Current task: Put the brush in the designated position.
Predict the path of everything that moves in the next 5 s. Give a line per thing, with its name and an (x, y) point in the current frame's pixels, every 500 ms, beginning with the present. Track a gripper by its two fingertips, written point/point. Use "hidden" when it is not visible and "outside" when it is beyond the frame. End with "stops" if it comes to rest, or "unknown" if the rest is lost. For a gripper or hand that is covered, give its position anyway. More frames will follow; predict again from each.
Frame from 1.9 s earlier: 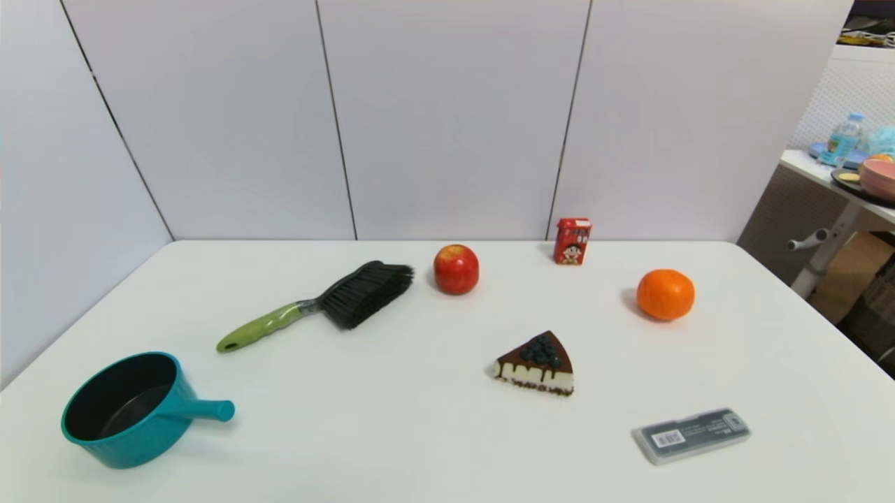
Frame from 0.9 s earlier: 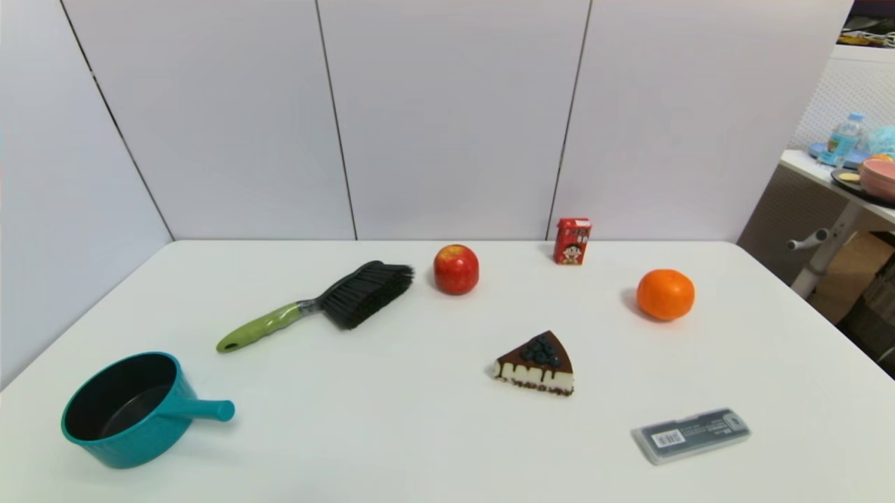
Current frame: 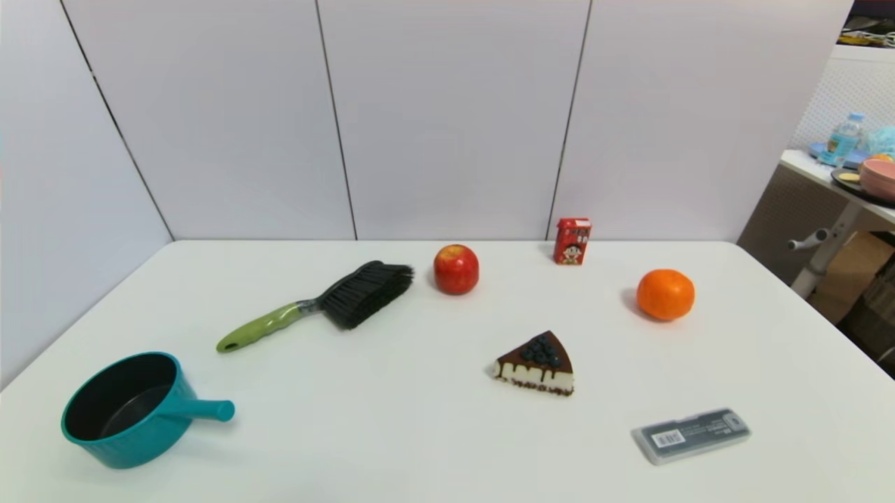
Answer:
robot's left gripper: outside outside outside outside (136, 186)/(121, 286) (265, 237)/(255, 305) (315, 277)/(322, 328) (298, 282)/(308, 331) (293, 292)/(303, 336) stops

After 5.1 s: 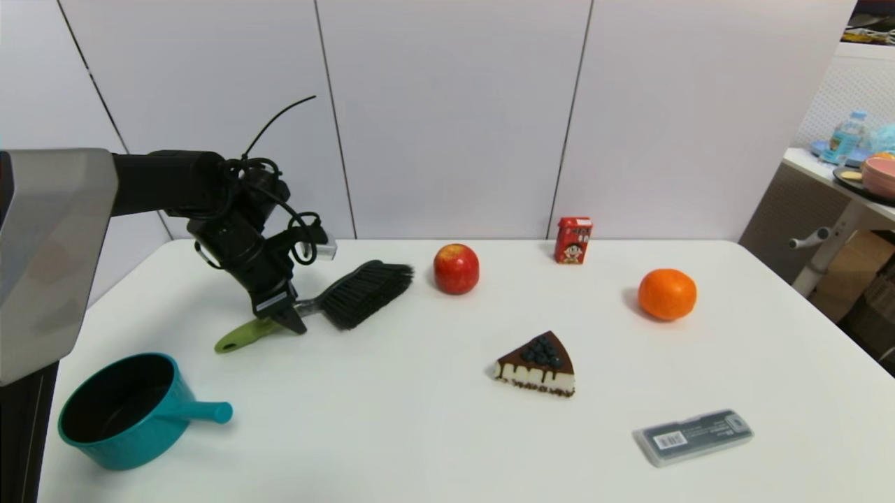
black brush with green handle: (331, 302) (328, 296) (325, 291) (327, 273) (374, 242) (492, 209) (638, 207) (710, 271) (665, 321) (626, 316) (629, 295)
robot's left gripper: (296, 296)/(304, 331) (301, 310)/(303, 317) (301, 304)/(302, 311) (286, 274)/(288, 282) (317, 245)/(320, 255) (437, 222)/(447, 232) (619, 235)/(636, 241) (687, 309)/(705, 314) (642, 353)/(658, 359) (601, 341)/(615, 346) (610, 325)/(624, 328)

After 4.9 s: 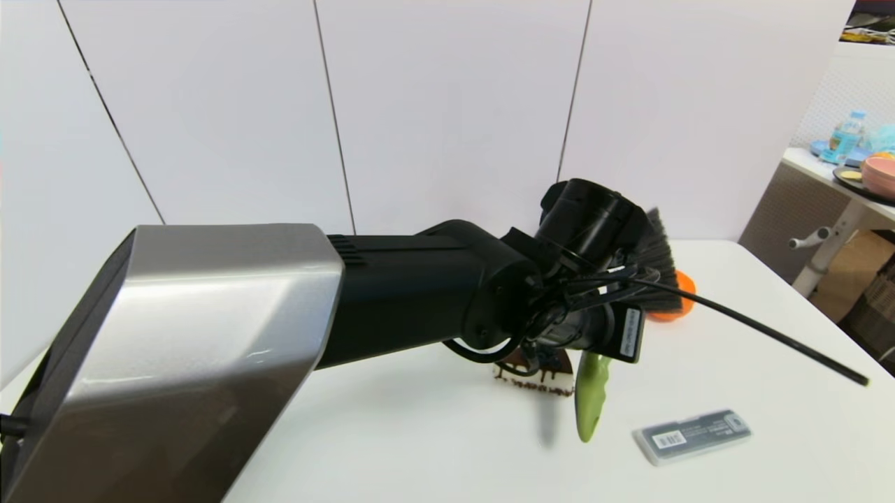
black brush with green handle: (622, 298) (671, 275) (679, 270) (672, 292) (657, 309) (657, 328) (647, 323) (632, 316) (631, 320) (631, 323) (624, 327)
robot's left gripper: (602, 329)/(616, 333) (654, 312)/(669, 313) (677, 299)/(691, 295) (666, 326)/(679, 323) (648, 343)/(661, 340) (648, 353)/(661, 350) (644, 351)/(656, 348) (629, 343)/(640, 340) (627, 347)/(638, 344) (625, 348)/(636, 346) (617, 350)/(645, 343)

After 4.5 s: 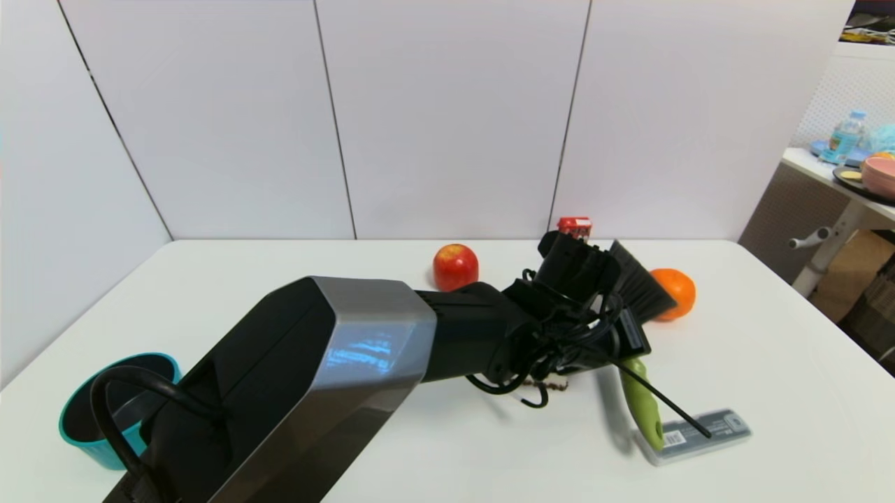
black brush with green handle: (631, 323) (623, 327) (616, 332) stops
flat gray case with barcode: (692, 436) (703, 439) (713, 443) stops
robot's left gripper: (625, 348)/(636, 346) (617, 349)/(647, 342) (601, 326)/(659, 315) (595, 259)/(681, 261) (523, 134)/(624, 166) (236, 94)/(311, 151) (2, 226)/(103, 280) outside/(63, 465) outside outside outside

